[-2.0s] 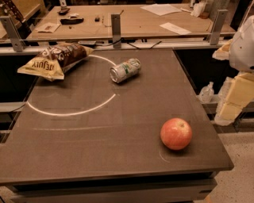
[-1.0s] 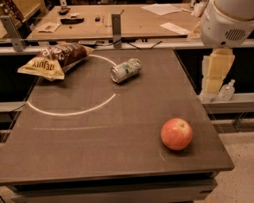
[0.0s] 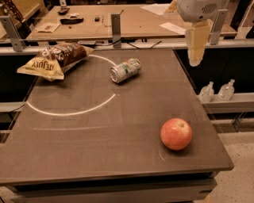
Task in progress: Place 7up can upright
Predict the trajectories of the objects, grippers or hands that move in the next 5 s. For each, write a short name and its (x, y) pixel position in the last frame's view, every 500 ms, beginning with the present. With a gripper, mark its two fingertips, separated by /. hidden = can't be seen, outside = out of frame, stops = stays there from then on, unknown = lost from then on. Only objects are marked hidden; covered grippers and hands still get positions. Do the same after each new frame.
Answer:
robot gripper: (194, 64)/(165, 14) (186, 66)/(156, 19) (171, 75)/(134, 35) (166, 92)/(125, 59) (163, 100)/(123, 67) (161, 101)/(123, 65) (158, 97)/(120, 61) (153, 93)/(117, 57) (147, 92)/(114, 58) (143, 90)/(110, 59) (143, 86)/(110, 58)

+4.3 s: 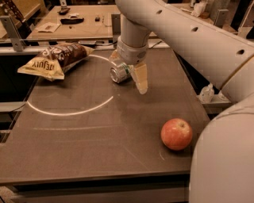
silver 7up can: (125, 71) (125, 71) (125, 71) (125, 71) (128, 73) (130, 73) (127, 65) (131, 57) (140, 53) (154, 52) (169, 52)
robot gripper: (143, 92)/(110, 59) (143, 87)/(110, 58) (143, 83)/(110, 57) (142, 84)/(114, 61) (139, 85)/(118, 66) (137, 83)/(119, 67) (135, 75)/(116, 61) (140, 68)/(118, 55) (151, 64)/(126, 52) (165, 62)/(137, 52) (181, 64)/(152, 56)

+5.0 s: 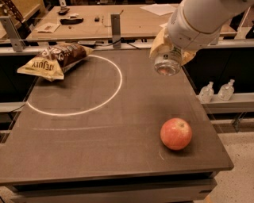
silver 7up can: (169, 52) (168, 49) (171, 48) (177, 48) (183, 48) (175, 52) (171, 56) (168, 63) (168, 70) (169, 77) (170, 82)
robot gripper: (181, 64)/(152, 56) (180, 61)/(151, 54) (183, 58)/(155, 55) (188, 56)/(161, 57) (191, 54)/(166, 56) (183, 56)/(160, 61) (179, 59)/(157, 67) (174, 62)/(154, 74) (172, 68)/(157, 81) (171, 73)/(159, 88) (171, 77)/(160, 94)

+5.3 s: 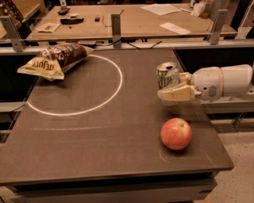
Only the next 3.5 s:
silver 7up can: (169, 84) (170, 86) (171, 88) (172, 90) (173, 91) (174, 92) stops
robot gripper: (169, 79)/(159, 94) (171, 81)/(160, 97) (172, 83)/(161, 98) (173, 84)/(162, 99) (175, 86)/(163, 100) (176, 85)/(163, 103) (177, 80)/(164, 109) (184, 77)/(174, 115)

